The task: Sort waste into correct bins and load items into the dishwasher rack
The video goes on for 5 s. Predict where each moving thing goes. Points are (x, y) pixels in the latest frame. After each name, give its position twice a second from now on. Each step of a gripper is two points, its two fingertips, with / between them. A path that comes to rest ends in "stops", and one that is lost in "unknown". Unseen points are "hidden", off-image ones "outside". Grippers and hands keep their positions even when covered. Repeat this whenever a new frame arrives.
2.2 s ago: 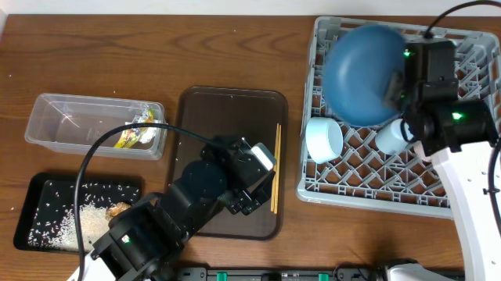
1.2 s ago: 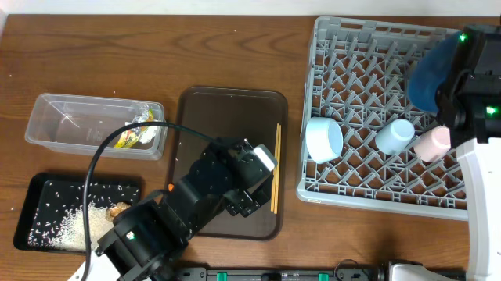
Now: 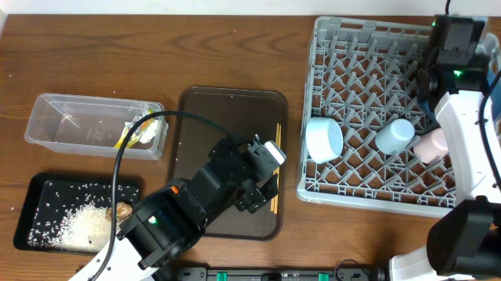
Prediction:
large blue bowl: (459, 88) (459, 91) (460, 91) (460, 91) (460, 91) (461, 89) (464, 78) (451, 67) (435, 45) (420, 56) (407, 60)
right gripper: (427, 84)/(435, 92) (432, 87)/(441, 100) (485, 117)/(493, 141) (481, 118)/(490, 141) (478, 117)/(487, 135) (478, 118)/(485, 129) (485, 111)/(491, 118) (472, 93)/(477, 101) (430, 77)/(436, 84) (389, 70)/(397, 76) (372, 68)/(380, 75)

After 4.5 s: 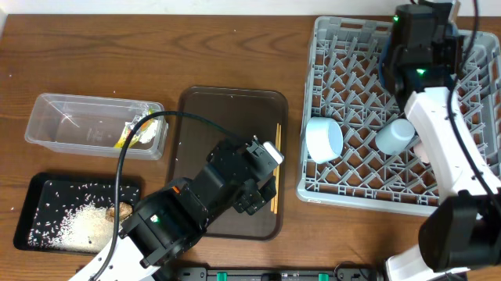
large blue bowl: (420, 56) (407, 60) (406, 63) (414, 63) (412, 63) (412, 63) (413, 62) (416, 58) (421, 47) (409, 50) (396, 53)
right gripper: (389, 70)/(397, 76) (372, 68)/(380, 75) (360, 67)/(371, 74) (383, 73)/(396, 84) (421, 85)/(430, 98) (428, 87)/(435, 98) (433, 86)/(440, 95) (436, 81)/(442, 89) (423, 80)/(430, 87) (391, 73)/(398, 80) (360, 68)/(368, 74)

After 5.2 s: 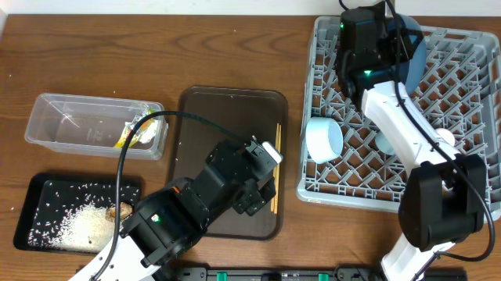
large blue bowl: (388, 56) (376, 64) (373, 66) (367, 66) (366, 64) (362, 66) (362, 69) (342, 76) (348, 82) stops
left gripper: (254, 148)/(273, 187) (254, 148)/(273, 187) (254, 148)/(273, 187) (254, 148)/(273, 187) (254, 148)/(273, 187) (254, 148)/(273, 187) (254, 148)/(273, 187) (254, 148)/(273, 187) (240, 140)/(268, 180) (160, 143)/(206, 154) (172, 181)/(197, 195)
right gripper: (349, 69)/(357, 75) (339, 72)/(347, 78) (337, 72)/(344, 78) (336, 72)/(344, 78) (341, 70)/(348, 76) (326, 70)/(343, 86) (330, 59)/(341, 83) (327, 50)/(335, 75) (338, 53)/(340, 83) (344, 74)/(346, 107) (340, 91)/(345, 123)

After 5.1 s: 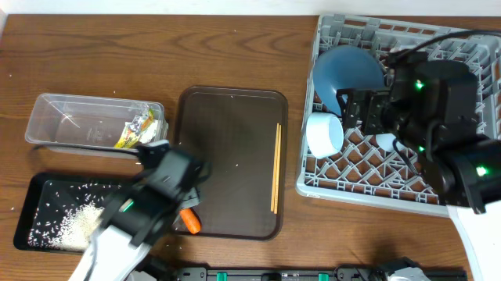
orange carrot: (185, 212) (186, 211) (188, 211) (169, 210) (129, 208) (93, 205) (92, 200) stops
left gripper: (174, 186)/(196, 201) (187, 195)/(209, 198) (181, 209)/(201, 203) (162, 211)/(177, 204) (123, 210)/(135, 200) (88, 206)/(98, 191) (98, 190)/(112, 178) (129, 174)/(140, 179) (159, 157)/(167, 181) (174, 149)/(180, 181) (174, 149)/(181, 180)
right gripper: (340, 93)/(344, 126) (333, 91)/(339, 123) (333, 91)/(339, 123) (333, 91)/(339, 123) (333, 92)/(339, 124) (333, 94)/(339, 125) (324, 102)/(332, 129) (297, 123)/(311, 138) (270, 144)/(290, 147) (258, 154)/(277, 152) (259, 155)/(271, 154)

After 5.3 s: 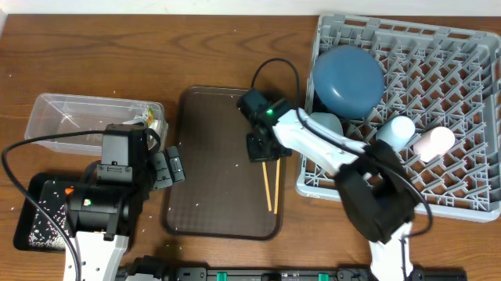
wooden chopstick: (265, 167) (316, 137) (393, 127) (470, 116) (475, 114) (479, 113) (483, 111) hidden hidden hidden (452, 142)
right gripper: (260, 156)/(267, 155) (312, 129)/(319, 129) (390, 118)/(397, 119) (469, 108)/(476, 110) (473, 106)/(480, 109) (477, 105)/(484, 107) (481, 104)/(488, 106) (427, 88)/(434, 101) (373, 72)/(380, 97) (318, 116)/(333, 127) (262, 159)/(287, 158)

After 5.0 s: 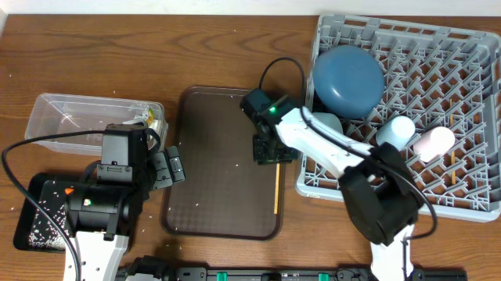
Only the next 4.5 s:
wooden chopstick: (278, 169) (272, 169) (270, 157) (393, 118) (481, 101) (469, 124) (464, 140) (464, 140) hidden (464, 140)
right gripper: (262, 159)/(287, 158) (266, 161)/(276, 160) (265, 151)/(272, 149) (389, 114)/(396, 115) (477, 93)/(484, 95) (463, 106)/(471, 107) (440, 105)/(455, 114) (388, 98)/(405, 141) (380, 145)/(402, 188) (360, 167)/(402, 165)

